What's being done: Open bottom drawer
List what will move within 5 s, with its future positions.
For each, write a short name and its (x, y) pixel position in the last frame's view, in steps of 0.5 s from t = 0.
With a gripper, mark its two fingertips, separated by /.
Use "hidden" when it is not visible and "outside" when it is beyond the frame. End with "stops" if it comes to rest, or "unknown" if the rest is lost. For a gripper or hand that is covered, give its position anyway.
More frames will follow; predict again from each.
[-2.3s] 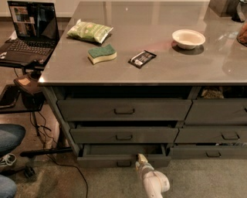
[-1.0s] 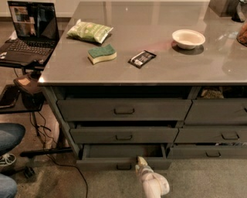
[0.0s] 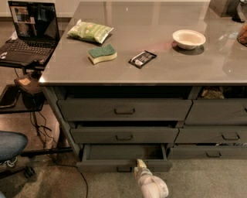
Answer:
gray drawer with black handle: (124, 153) (124, 153) (124, 154) (124, 154) (124, 155) (124, 156) stops
robot gripper with yellow fingers: (138, 160)/(136, 168) (138, 161)/(136, 169) (138, 162)/(135, 170) (138, 162)/(135, 170) (137, 164)/(134, 172) (136, 165)/(134, 173) (136, 165)/(134, 173) (136, 166)/(134, 174) (135, 167)/(133, 175) stops

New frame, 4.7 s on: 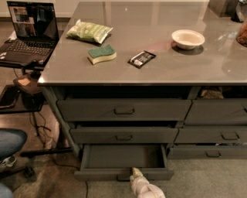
gray drawer with black handle: (124, 158) (124, 158) (124, 159) (124, 159) (124, 160) (124, 160) (124, 161) (124, 162) stops
robot gripper with yellow fingers: (134, 168)/(132, 176) (133, 169)/(131, 177) (132, 170)/(130, 178) (132, 170)/(130, 178) (132, 171)/(130, 179) (133, 172)/(130, 180) (133, 173)/(130, 181) (133, 174)/(130, 182) (133, 175)/(130, 183) stops

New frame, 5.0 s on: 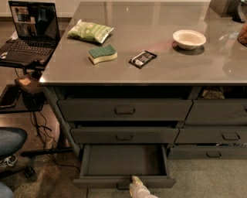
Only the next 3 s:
gray drawer with black handle: (125, 163) (125, 164) (125, 164) (125, 165) (125, 165) (125, 168) (125, 171)
robot gripper with yellow fingers: (133, 177)/(131, 184) (133, 178)/(131, 185) (133, 178)/(131, 186) (134, 179)/(131, 186) (134, 179)/(131, 186) (136, 175)/(130, 192) (139, 171)/(129, 196)

